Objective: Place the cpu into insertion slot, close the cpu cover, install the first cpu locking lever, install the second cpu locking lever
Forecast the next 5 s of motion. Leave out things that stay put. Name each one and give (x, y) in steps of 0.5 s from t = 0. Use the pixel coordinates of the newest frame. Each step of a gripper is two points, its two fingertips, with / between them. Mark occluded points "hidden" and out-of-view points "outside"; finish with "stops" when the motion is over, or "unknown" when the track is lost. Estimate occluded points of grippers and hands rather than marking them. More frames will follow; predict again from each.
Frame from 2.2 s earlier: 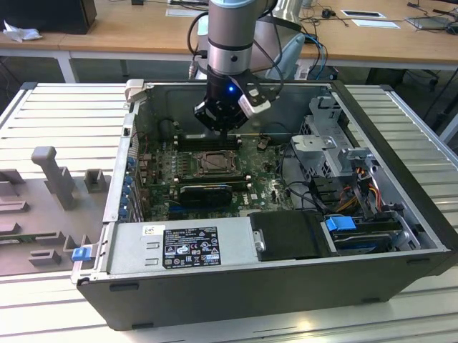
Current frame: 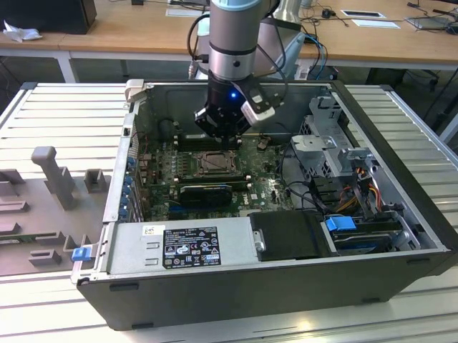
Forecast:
gripper: (224, 151)/(224, 151) (225, 157)/(224, 157) (225, 162)/(224, 162) (225, 164)/(225, 164) (226, 167)/(225, 167) (225, 169)/(225, 169) (217, 167)/(217, 167) (208, 168)/(208, 168) (208, 169)/(208, 169) (207, 172)/(206, 172) (203, 173)/(203, 173)

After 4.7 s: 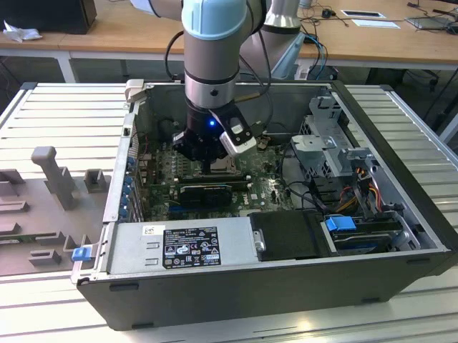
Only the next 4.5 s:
gripper: (205, 172)/(205, 172) (202, 173)/(202, 173) (199, 173)/(198, 173) (197, 175)/(197, 175) (197, 176)/(197, 176) (197, 175)/(197, 175) (197, 174)/(197, 174) (197, 174)/(197, 174) (197, 172)/(197, 172) (197, 167)/(197, 167)

